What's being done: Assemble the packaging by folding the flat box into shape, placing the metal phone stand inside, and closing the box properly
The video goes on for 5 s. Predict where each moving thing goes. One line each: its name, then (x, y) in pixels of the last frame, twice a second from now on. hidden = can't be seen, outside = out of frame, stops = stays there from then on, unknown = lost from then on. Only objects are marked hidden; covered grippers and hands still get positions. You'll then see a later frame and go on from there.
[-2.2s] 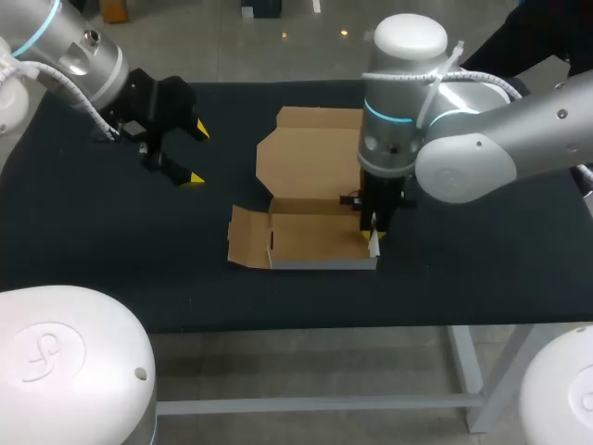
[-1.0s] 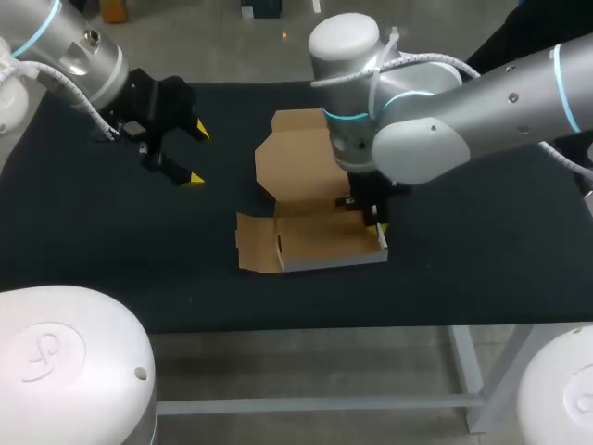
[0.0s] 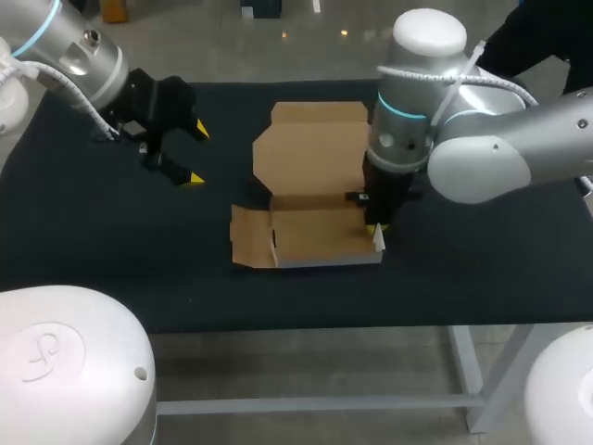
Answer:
robot's left gripper: (197, 156) (197, 156) (197, 156) (197, 156) (200, 158) (207, 176) (214, 205) (214, 214) (208, 213) (220, 222) (226, 235)

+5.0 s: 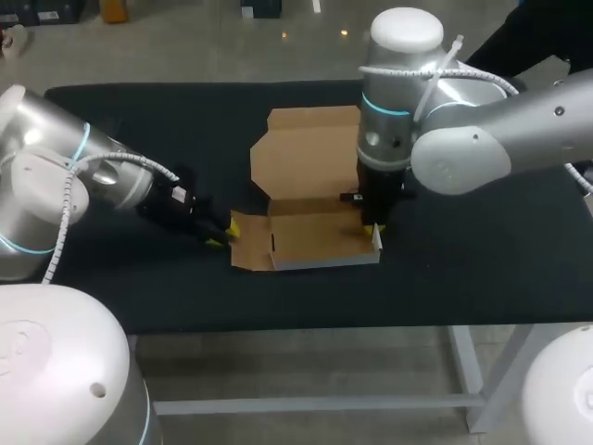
robot's left gripper: (226, 235) (237, 234) (245, 225) (254, 217) (264, 216) (247, 209) (208, 216) (196, 229) (204, 237) (213, 242) (230, 241)

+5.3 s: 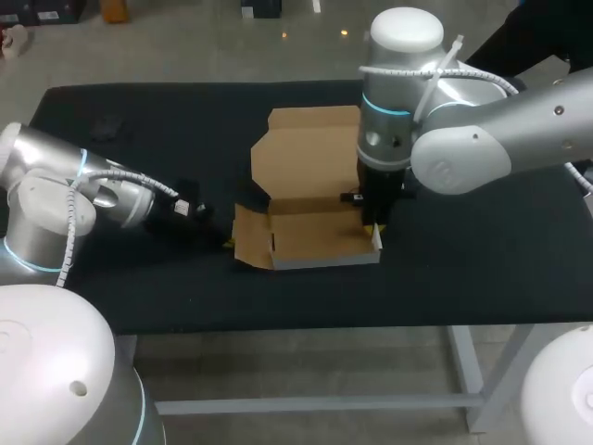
robot's left gripper: (235, 240) (241, 235) (243, 232) (245, 232) (247, 231) (245, 232) (250, 234) (256, 231) (259, 229) (264, 228) (268, 228)

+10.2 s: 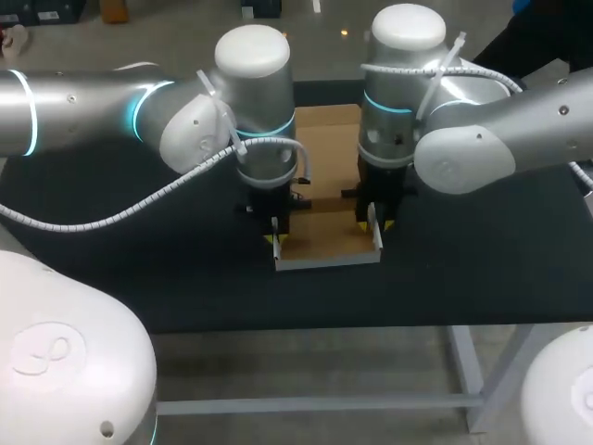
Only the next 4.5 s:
robot's left gripper: (275, 236) (276, 235) (276, 235) (276, 235) (272, 235) (268, 233) (266, 233) (270, 232) (272, 232) (272, 221)
robot's right gripper: (378, 223) (394, 216) (409, 218) (425, 220) (455, 230) (461, 233) (458, 235) (457, 234) stops

